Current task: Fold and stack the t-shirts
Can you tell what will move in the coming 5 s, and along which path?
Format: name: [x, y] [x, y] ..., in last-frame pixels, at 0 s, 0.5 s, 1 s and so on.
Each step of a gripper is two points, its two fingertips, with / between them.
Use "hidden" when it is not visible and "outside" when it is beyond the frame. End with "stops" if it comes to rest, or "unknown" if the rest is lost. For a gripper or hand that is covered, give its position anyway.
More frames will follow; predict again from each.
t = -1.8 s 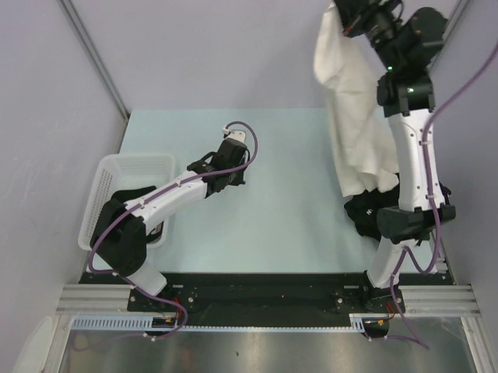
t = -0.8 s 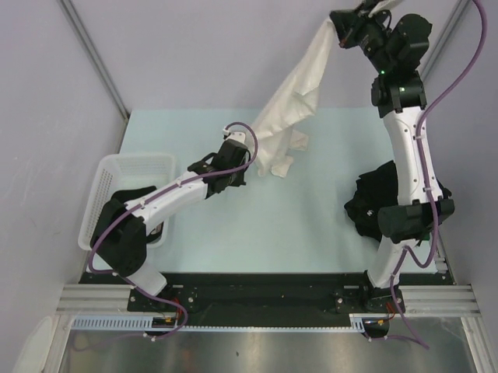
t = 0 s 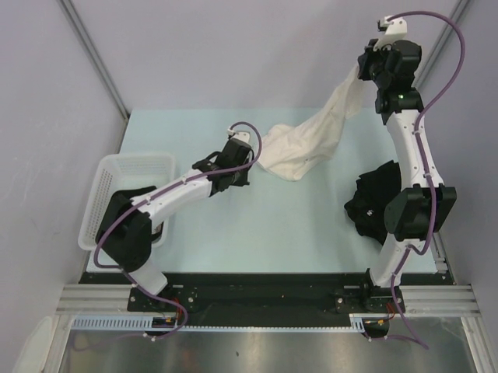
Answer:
white t-shirt with floral print: [312, 137] [308, 142] [306, 146] [307, 148] [308, 148] [300, 147] [270, 146] [255, 153] stops
robot's left gripper: [243, 178]/[243, 178] [267, 158]/[271, 159] [263, 156]/[269, 157] [266, 159]/[276, 161] [275, 166]/[275, 166] [260, 135]/[260, 135] [219, 97]/[219, 97] [212, 118]/[212, 118] [213, 121]/[213, 121] stops
robot's right gripper: [359, 59]/[359, 59] [350, 85]/[350, 85] [351, 85]/[351, 85] [350, 84]/[351, 83] [353, 85]/[354, 85] [337, 86]/[338, 86] [319, 85]/[320, 85] [320, 89]/[322, 89] [319, 112]/[321, 112] [312, 130]/[317, 131] [312, 143]/[317, 144]

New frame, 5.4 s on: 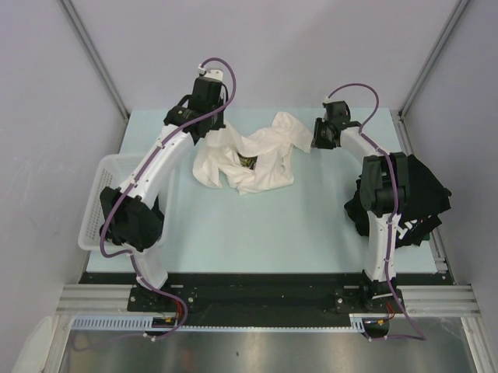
robot's left gripper: [216, 120]/[216, 120] [216, 122]/[216, 122] [216, 123]/[216, 123] [216, 123]/[216, 123] [216, 123]/[216, 123] [209, 127]/[213, 127] [206, 153]/[210, 153] [207, 177]/[215, 177] [210, 184]/[219, 183] [208, 194]/[216, 193] [207, 195]/[214, 194]
robot's right gripper: [312, 146]/[318, 147] [311, 147]/[317, 148] [308, 151]/[314, 152] [307, 149]/[313, 150] [308, 149]/[308, 149] [311, 149]/[311, 149] [313, 149]/[313, 149] [314, 149]/[314, 149] [319, 145]/[319, 145] [320, 145]/[320, 145] [322, 141]/[322, 141]

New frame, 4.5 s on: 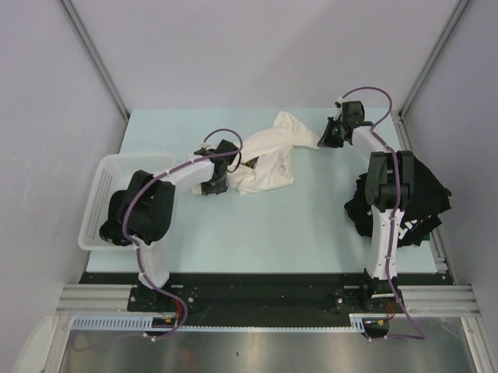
white t-shirt with floral print: [259, 158] [260, 157] [260, 157] [260, 157] [260, 157] [259, 154] [259, 142] [261, 119] [268, 91] [241, 102] [206, 150]
robot's left gripper: [208, 194]/[216, 193] [207, 195]/[214, 195] [207, 190]/[213, 190] [208, 190]/[209, 190] [210, 187]/[210, 187] [198, 126]/[198, 126] [179, 117]/[179, 117] [184, 88]/[184, 88] [164, 36]/[164, 36] [124, 19]/[124, 19] [151, 47]/[151, 47]
robot's right gripper: [319, 145]/[319, 145] [321, 141]/[321, 141] [323, 140]/[323, 140] [324, 140]/[324, 140] [324, 140]/[324, 140] [334, 102]/[334, 102] [356, 89]/[356, 89] [365, 56]/[365, 56] [390, 23]/[390, 23] outside [363, 67]/[363, 67]

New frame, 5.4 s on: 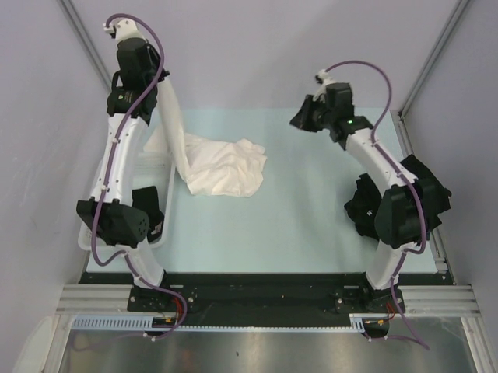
robot's left gripper: [155, 63]/[155, 63] [153, 79]/[153, 79] [150, 85]/[150, 85] [150, 90]/[150, 90] [154, 90]/[154, 90] stops
robot's right gripper: [292, 122]/[294, 122] [241, 169]/[245, 168] [228, 195]/[233, 192] [238, 187]/[243, 184] [240, 188]/[245, 186] [238, 188]/[244, 186] [236, 194]/[242, 191] [235, 192]/[241, 190] [234, 188]/[239, 186] stops

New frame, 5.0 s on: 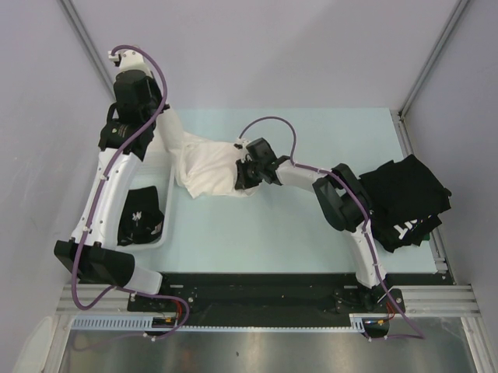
white t-shirt with floral print: [202, 159] [216, 148] [241, 124] [263, 116] [283, 108] [282, 95] [257, 80] [259, 101] [260, 119] [257, 140] [253, 162]
robot's left gripper: [155, 93]/[155, 93] [160, 101]/[160, 101] [166, 69]/[166, 69] [173, 52]/[173, 52] [181, 38]/[181, 38] [165, 29]/[165, 29] outside [162, 27]/[162, 27] [171, 33]/[171, 33] [128, 31]/[128, 31] [153, 150]/[153, 150]
robot's right gripper: [236, 188]/[236, 188] [274, 105]/[274, 105] [336, 59]/[336, 59] [369, 52]/[369, 52] [391, 41]/[391, 41] [398, 16]/[398, 16] outside [382, 28]/[382, 28] [372, 27]/[372, 27] [397, 7]/[397, 7] [356, 137]/[356, 137]

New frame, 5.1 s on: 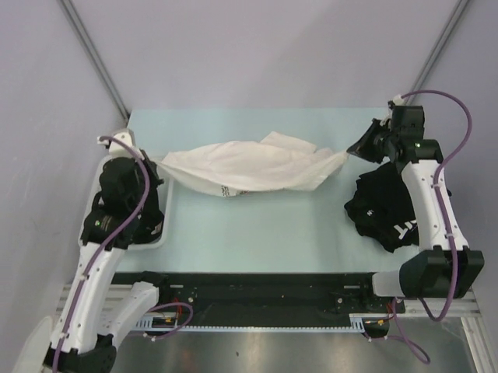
white t-shirt with floral print: [253, 166] [255, 183] [256, 191] [251, 200] stops
robot's left gripper: [153, 162]/[153, 162] [163, 205]/[163, 205] [167, 222]/[167, 222] [152, 217]/[157, 215] [163, 186]/[168, 183] [168, 165]/[172, 163] [171, 160]/[175, 158] [176, 158]/[180, 157] stops
robot's right gripper: [350, 150]/[350, 150] [352, 189]/[352, 189] [346, 205]/[349, 207] [342, 198]/[350, 203] [321, 162]/[330, 164] [311, 129]/[319, 130] [317, 132]/[325, 133] [315, 148]/[322, 150] [313, 147]/[320, 149] [313, 152]/[320, 153] [312, 147]/[318, 148]

